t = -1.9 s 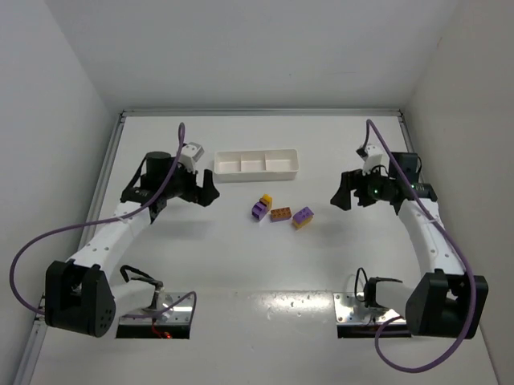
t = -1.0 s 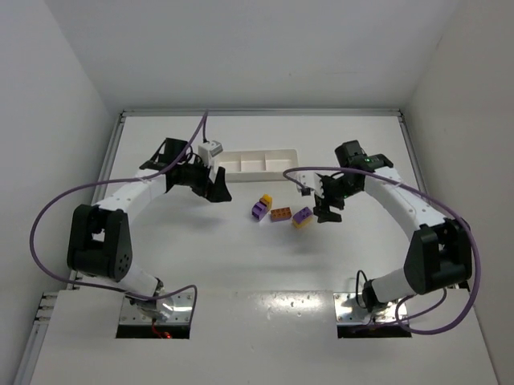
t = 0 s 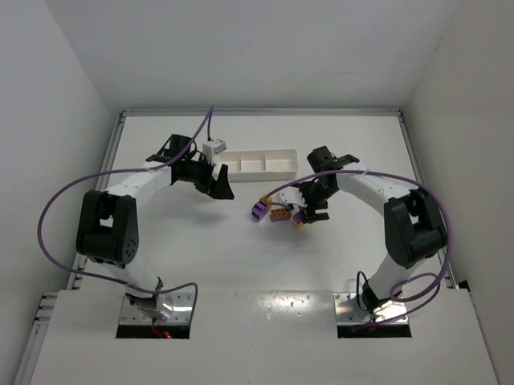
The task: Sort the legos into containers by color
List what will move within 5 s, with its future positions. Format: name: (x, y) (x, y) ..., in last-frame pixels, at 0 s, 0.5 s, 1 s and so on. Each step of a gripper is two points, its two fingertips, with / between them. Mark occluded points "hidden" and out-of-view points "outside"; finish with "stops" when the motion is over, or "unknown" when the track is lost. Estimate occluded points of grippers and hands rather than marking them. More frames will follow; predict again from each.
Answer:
yellow rounded lego with orange print: (303, 221) (302, 220) (296, 212) (284, 193) (272, 174) (264, 172) (263, 174) (258, 177) (233, 159) (225, 157) (226, 159)
purple lego brick: (303, 215) (302, 214) (294, 207) (287, 188) (280, 170) (273, 169) (271, 169) (280, 156) (289, 154) (291, 160) (288, 160)
robot's left gripper: (219, 188)/(234, 197) (220, 187)/(234, 196) (223, 188)/(236, 198) (228, 189)/(229, 205) (246, 183)/(245, 196) (258, 175)/(257, 187) (266, 173)/(265, 179) (265, 178)/(264, 182) (226, 155)/(234, 158) (219, 154)/(228, 157) (221, 156)/(229, 158)
robot's right gripper: (309, 222)/(300, 203) (303, 219)/(298, 209) (296, 209)/(294, 201) (288, 180)/(290, 176) (280, 168)/(280, 166) (273, 165)/(273, 164) (269, 167)/(269, 165) (278, 158)/(278, 156) (288, 153)/(293, 152) (288, 157)/(294, 155) (283, 155)/(290, 154)

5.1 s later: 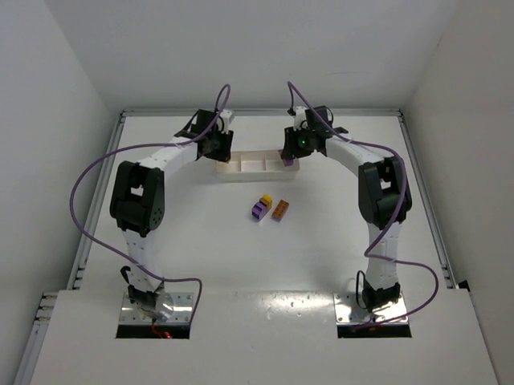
yellow rounded lego with orange print: (226, 159) (234, 164) (234, 164) (234, 164) (234, 164) (234, 164) (234, 164) (234, 164) (234, 164) hidden (234, 164)
purple rounded lego brick: (259, 210) (259, 210) (259, 210) (259, 210) hidden hidden (263, 205) (268, 202) (268, 198) (260, 188) (268, 166)
brown lego plate: (264, 205) (264, 205) (264, 205) (264, 205) hidden hidden (267, 201) (274, 196) (279, 193) (291, 184) (309, 175)
yellow lego with black stripes: (267, 200) (267, 200) (267, 200) (267, 200) (267, 200) (269, 201) (272, 197) (278, 192) (283, 187) (296, 178) (315, 170)
brown lego plate: (280, 209) (280, 209) (280, 209) (280, 209) (280, 209) (280, 209) (291, 216) stops
purple rounded lego plate: (280, 213) (280, 213) (280, 213) (280, 213) (280, 213) (280, 213) (291, 220) stops
robot's left gripper: (221, 155)/(230, 158) (221, 155)/(235, 159) (231, 191)/(245, 198) (240, 214)/(254, 222) (249, 209)/(263, 216) (257, 208)/(265, 212) (260, 206)/(264, 209) (268, 201)/(268, 204) (269, 199)/(269, 202) (252, 205)/(254, 208) (268, 156)/(273, 160)
robot's right gripper: (284, 156)/(290, 154) (277, 156)/(292, 152) (295, 161)/(310, 150) (321, 171)/(338, 162) (321, 171)/(338, 163) (320, 173)/(336, 165) (296, 188)/(303, 181) (282, 197)/(283, 189) (280, 198)/(280, 195) (291, 189)/(292, 186) (316, 180)/(320, 176)

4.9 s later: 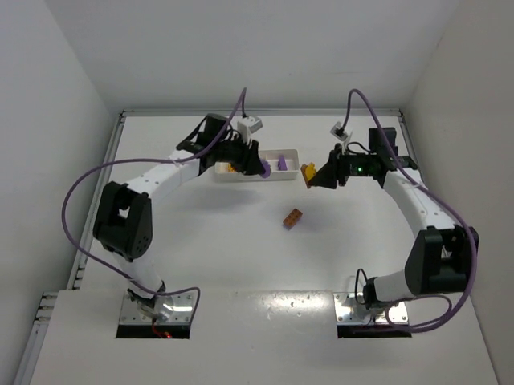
purple rounded lego brick: (264, 168) (283, 158) (290, 160) (287, 165) stops
brown lego plate: (305, 176) (325, 169) (322, 172) (305, 178) (296, 177) (292, 178) (289, 182) (280, 195) (268, 173) (257, 159) (257, 162)
yellow lego with black stripes: (311, 172) (330, 165) (328, 168) (310, 174) (301, 173) (297, 172) (299, 172) (307, 168) (311, 167) (309, 165) (289, 156)
robot's left gripper: (260, 167)/(265, 171) (279, 157)/(285, 160) (276, 155)/(292, 162) (275, 159)/(279, 164) (285, 169)/(287, 175) (292, 175)/(293, 181) (291, 177)/(292, 180) (281, 189)/(282, 193) (261, 176)/(266, 179) (249, 160)/(256, 163) (247, 159)/(260, 163)
robot's right gripper: (310, 181)/(313, 177) (328, 174)/(333, 171) (326, 175)/(330, 173) (307, 183)/(308, 180) (298, 181)/(298, 178) (296, 181)/(296, 178) (295, 182)/(295, 179) (301, 180)/(301, 177) (310, 175)/(311, 172) stops

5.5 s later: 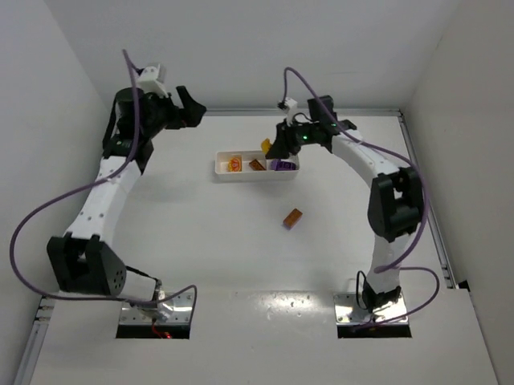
yellow lego with black stripes: (267, 147) (230, 159) (224, 164) (225, 166) (225, 166) (225, 166) (225, 166) (225, 166) (225, 166) (225, 166) hidden
brown lego plate: (292, 217) (292, 217) (292, 217) (292, 217) (292, 217) (292, 217) (292, 217) (292, 217) (292, 217) (293, 217) (287, 202)
purple rounded lego plate: (292, 221) (292, 221) (292, 221) (292, 221) (292, 221) (292, 221) (292, 221) (292, 221) (292, 221) (293, 221) (289, 205)
robot's left gripper: (178, 108)/(204, 108) (154, 131)/(177, 124) (159, 141)/(180, 132) (172, 158)/(191, 152) (237, 189)/(255, 203) (282, 212)/(291, 221) (283, 209)/(296, 221) (289, 213)/(302, 226) (289, 213)/(298, 223) (292, 214)/(298, 220) (275, 195)/(280, 197)
robot's right gripper: (267, 156)/(270, 152) (230, 163)/(235, 159) (224, 169)/(236, 161) (224, 162)/(239, 151) (351, 161)/(374, 155) (381, 184)/(405, 184) (380, 185)/(402, 187) (379, 187)/(401, 190) (379, 188)/(401, 191) (379, 189)/(400, 191) (347, 189)/(357, 188)

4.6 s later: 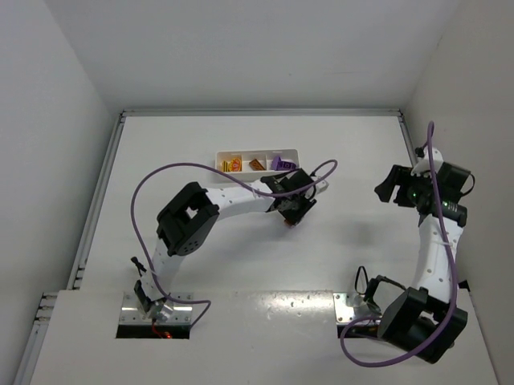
brown lego plate: (293, 217) (285, 198) (282, 190) (282, 191) (280, 192) (279, 192) (279, 192) (283, 193) (272, 172) (254, 151) (248, 162)
purple rounded lego plate: (293, 221) (288, 202) (286, 192) (285, 195) (284, 195) (283, 195) (283, 195) (287, 197) (289, 202) (297, 203) (300, 200)
robot's left gripper: (292, 214)/(298, 220) (278, 188)/(282, 189) (283, 187)/(283, 187) (283, 190)/(283, 190) (282, 191)/(281, 191) (279, 190)/(280, 190) (281, 190)/(281, 191) (286, 191)/(286, 192) (272, 169)/(273, 169) (251, 146)/(256, 147) (246, 161)/(253, 162)
robot's right gripper: (376, 188)/(397, 191) (341, 189)/(348, 188) (300, 190)/(300, 184) (293, 191)/(292, 185) (292, 195)/(291, 189) (293, 198)/(292, 190) (289, 200)/(287, 193) (287, 198)/(286, 195) (289, 204)/(288, 201) (298, 204)/(298, 200) (300, 201)/(301, 197)

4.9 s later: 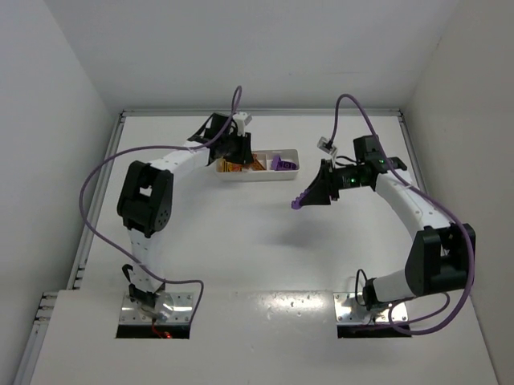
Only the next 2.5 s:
purple rounded lego plate: (300, 201) (300, 197) (293, 163) (290, 153) (287, 158) (286, 160)
robot's left gripper: (246, 159)/(253, 161) (245, 159)/(258, 163) (235, 131)/(250, 135) (191, 136)/(210, 140) (182, 142)/(200, 142) (184, 147)/(201, 148)
robot's right gripper: (300, 202)/(301, 197) (299, 198)/(300, 194) (294, 166)/(297, 163) (286, 154)/(292, 151) (284, 155)/(293, 150) (287, 151)/(306, 142)

